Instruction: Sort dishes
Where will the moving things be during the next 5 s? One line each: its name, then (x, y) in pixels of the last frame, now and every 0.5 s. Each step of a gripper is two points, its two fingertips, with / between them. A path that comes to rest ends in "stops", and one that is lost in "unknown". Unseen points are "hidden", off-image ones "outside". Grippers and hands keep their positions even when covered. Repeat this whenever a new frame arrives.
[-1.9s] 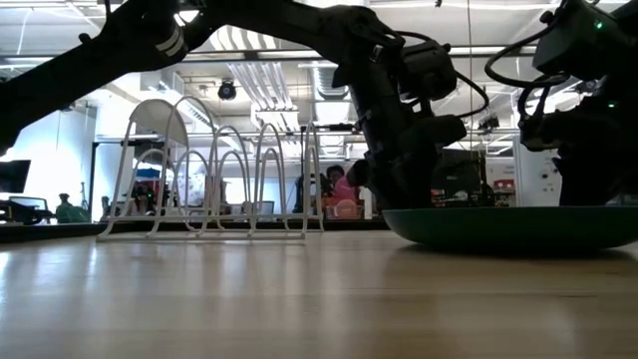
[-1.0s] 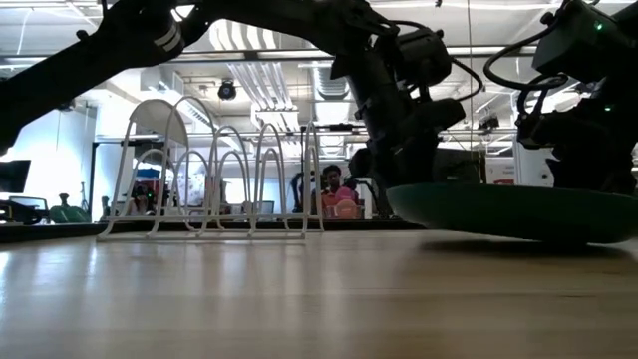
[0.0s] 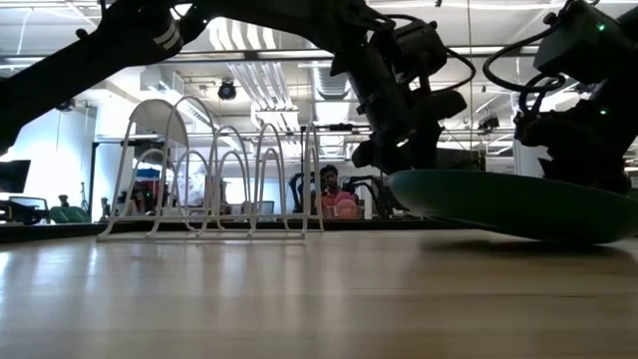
blue patterned plate: hidden hidden hidden (503, 191) (505, 193) (503, 201) (501, 205) (504, 203) stops
large green plate: (517, 204) (506, 204) (506, 204) (506, 206) (507, 208) (506, 215) (505, 220) (511, 222) (517, 224) stops
robot's left gripper: (429, 194)/(444, 187) (424, 194)/(440, 187) (424, 188)/(439, 180) (428, 181)/(443, 173) (430, 179)/(446, 171) (428, 180)/(434, 177) (427, 180)/(429, 180) (431, 179)/(432, 179) stops
robot's right gripper: (534, 227)/(534, 227) (526, 228)/(526, 228) (520, 224)/(520, 224) (510, 217)/(510, 217) (505, 213)/(505, 213) (504, 212)/(504, 212) (503, 210)/(503, 210) (497, 190)/(497, 190) (491, 169)/(491, 169) (498, 157)/(498, 157) (501, 151)/(502, 153)

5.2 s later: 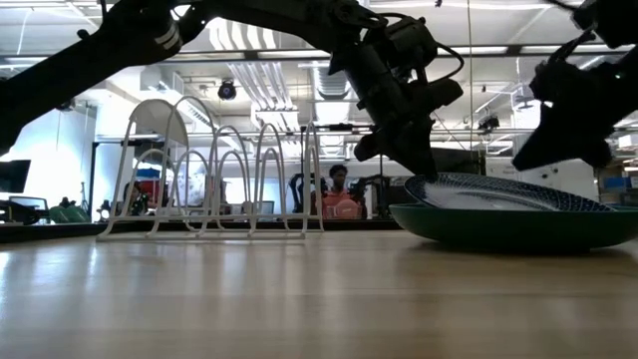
blue patterned plate: (506, 200) (515, 200) (521, 198) (525, 195) (528, 189) (524, 182) (519, 175) (515, 170) (507, 160) (496, 147) (478, 131)
robot's left gripper: (433, 179)/(434, 178) (439, 176)/(440, 175) (443, 174)/(444, 173) (451, 162)/(451, 162) (454, 159)/(454, 159) (445, 135)/(450, 131) (429, 138)/(437, 121) (431, 158)/(440, 139) (446, 153)/(447, 152) (446, 125)/(446, 124) (426, 103)/(426, 102)
robot's right gripper: (514, 164)/(517, 168) (533, 165)/(541, 174) (535, 169)/(542, 180) (540, 177)/(545, 187) (528, 167)/(528, 169) (520, 151)/(520, 151) (517, 147)/(517, 147) (512, 140)/(512, 140) (509, 135)/(509, 135) (510, 129)/(510, 139) (523, 90)/(522, 107)

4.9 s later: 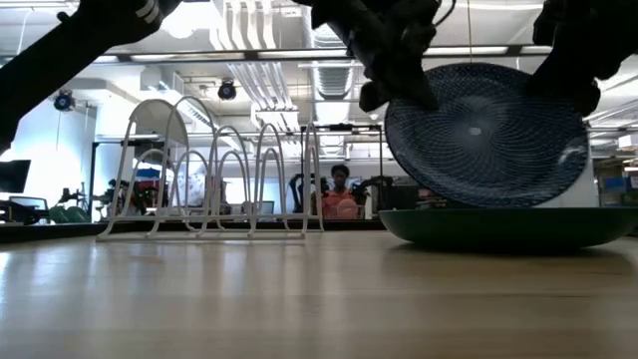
blue patterned plate: (486, 136) (408, 83) (340, 36) (316, 28) (314, 40) (296, 24) (274, 0) (267, 45) (246, 51) (230, 56) (226, 73)
robot's left gripper: (433, 106)/(433, 105) (374, 60)/(374, 59) (309, 11)/(309, 11) outside (287, 0)/(287, 0) outside outside (246, 20)/(246, 20) (226, 11)/(226, 11) (208, 35)/(208, 35) (205, 48)/(206, 48)
robot's right gripper: (522, 98)/(521, 114) (536, 75)/(535, 94) (531, 91)/(531, 106) (522, 100)/(522, 115) (522, 102)/(523, 117) (523, 103)/(523, 118) (523, 104)/(523, 118) (523, 104)/(523, 119) (523, 105)/(523, 119) (524, 109)/(525, 124) (524, 113)/(525, 127)

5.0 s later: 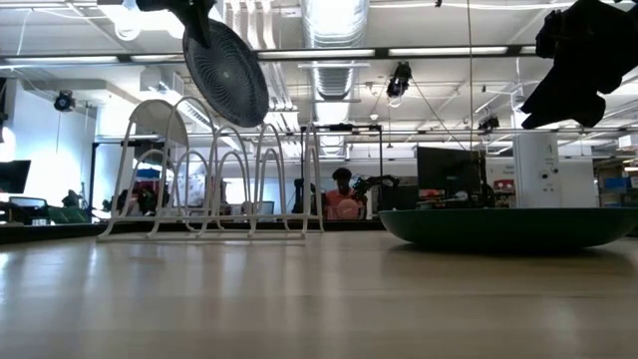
blue patterned plate: (226, 73) (220, 92) (214, 105) (224, 111) (230, 121) (234, 131) (238, 137) (236, 142) (217, 160) (209, 167) (208, 167)
robot's left gripper: (205, 48)/(206, 48) (201, 67)/(201, 67) (200, 74)/(201, 74) (211, 80)/(211, 80) (218, 87)/(219, 87) (223, 96)/(224, 96) (229, 101)/(230, 101) (228, 101)/(229, 101) (206, 123)/(207, 124) stops

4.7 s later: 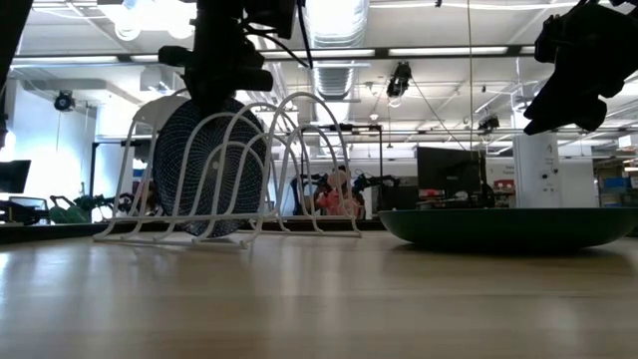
blue patterned plate: (209, 167) (208, 167) (209, 167) (211, 167) (214, 167) stops
robot's left gripper: (205, 126)/(207, 127) (206, 126)/(208, 127) (202, 126)/(210, 130) (202, 124)/(212, 128) (219, 103)/(230, 105) (219, 103)/(230, 105) (218, 98)/(228, 99) (217, 97)/(227, 98) (215, 91)/(225, 92) (232, 46)/(242, 42) outside
robot's right gripper: (527, 119)/(527, 133) (527, 119)/(527, 133) (527, 119)/(527, 133) (527, 119)/(527, 133) (527, 119)/(527, 133) (527, 119)/(527, 133) (526, 119)/(526, 132) (514, 101)/(513, 117) (512, 99)/(511, 115) (496, 84)/(494, 101) (437, 85)/(437, 93)

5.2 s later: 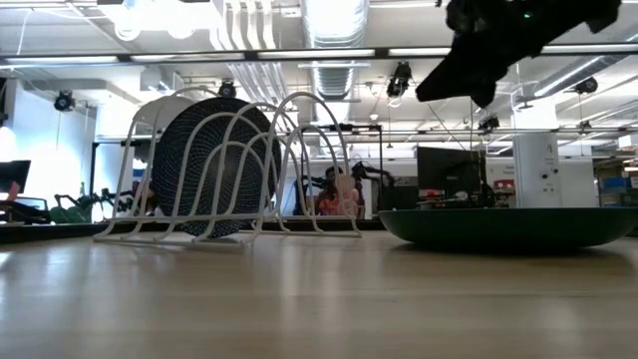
robot's right gripper: (418, 94)/(419, 98) (371, 112)/(371, 112) (338, 133)/(339, 133) (334, 139)/(334, 139) (340, 144)/(340, 144) (341, 140)/(341, 140) (352, 132)/(352, 132) (340, 141)/(340, 141) (333, 142)/(333, 142) (329, 145)/(329, 145) (320, 156)/(320, 156)

